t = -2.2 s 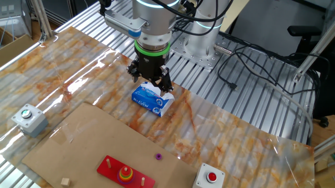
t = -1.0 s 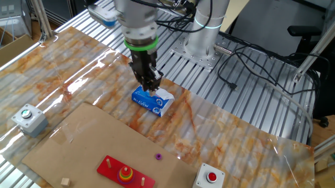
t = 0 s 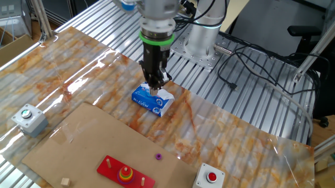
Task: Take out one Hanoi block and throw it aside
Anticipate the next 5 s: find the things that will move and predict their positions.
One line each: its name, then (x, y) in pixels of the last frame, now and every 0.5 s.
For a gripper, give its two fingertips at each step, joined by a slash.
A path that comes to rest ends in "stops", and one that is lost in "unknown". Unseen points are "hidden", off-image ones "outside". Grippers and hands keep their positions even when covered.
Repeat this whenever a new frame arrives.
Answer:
gripper: (154, 94)/(154, 94) (151, 96)/(151, 96) (145, 103)/(145, 103) (141, 111)/(141, 111) (139, 115)/(139, 115) (138, 115)/(138, 115) (138, 116)/(138, 116) (138, 115)/(138, 115) (139, 115)/(137, 114) (140, 117)/(135, 114) (141, 119)/(134, 114)

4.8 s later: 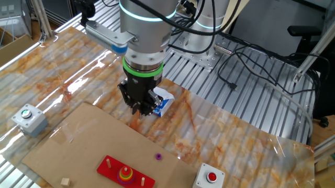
gripper: (141, 117)/(135, 113) (142, 125)/(129, 116) (138, 140)/(122, 128) (134, 148)/(118, 136) (128, 159)/(111, 146) (133, 162)/(116, 151) (133, 165)/(115, 154) (132, 165)/(114, 155) (132, 166)/(114, 155) (134, 167)/(113, 152) (135, 166)/(111, 152)

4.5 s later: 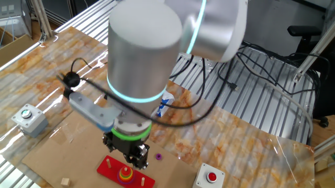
gripper: (134, 167)/(113, 152) (135, 166)/(111, 152) (133, 166)/(113, 154) (131, 165)/(120, 158) (133, 169)/(122, 162) (133, 173)/(122, 166) (130, 174)/(119, 167) (131, 176)/(120, 169) (131, 177)/(120, 170) (130, 177)/(120, 170) (129, 180)/(118, 173)

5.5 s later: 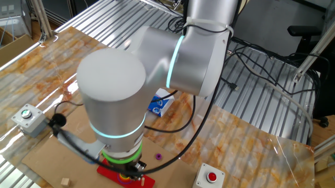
small red ring: hidden (126, 171) (126, 171) (127, 171) (127, 171) (127, 171) (127, 170) (127, 168) (127, 166) (128, 164) (132, 157)
gripper: (132, 176)/(121, 169) (134, 175)/(123, 168) (134, 175)/(123, 168) (133, 175)/(123, 168) (131, 173)/(125, 170) (131, 173)/(125, 169) (131, 172)/(125, 168) (132, 171)/(126, 167) (133, 169)/(127, 166) (133, 163)/(127, 160) (137, 156)/(131, 153)

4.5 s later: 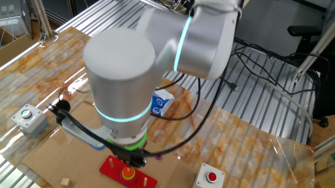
small red ring: (128, 164) (132, 157) (135, 151) (136, 149) (137, 148) (137, 147) (137, 147) (129, 147) (111, 149) (104, 149) (104, 148)
gripper: (133, 165)/(127, 161) (136, 157)/(130, 154) (139, 151)/(133, 148) (141, 148)/(135, 144) (141, 148)/(135, 145) (141, 148)/(135, 145) (141, 148)/(135, 145) (141, 149)/(135, 145) (146, 152)/(130, 142) (151, 150)/(125, 134) (150, 145)/(124, 128)

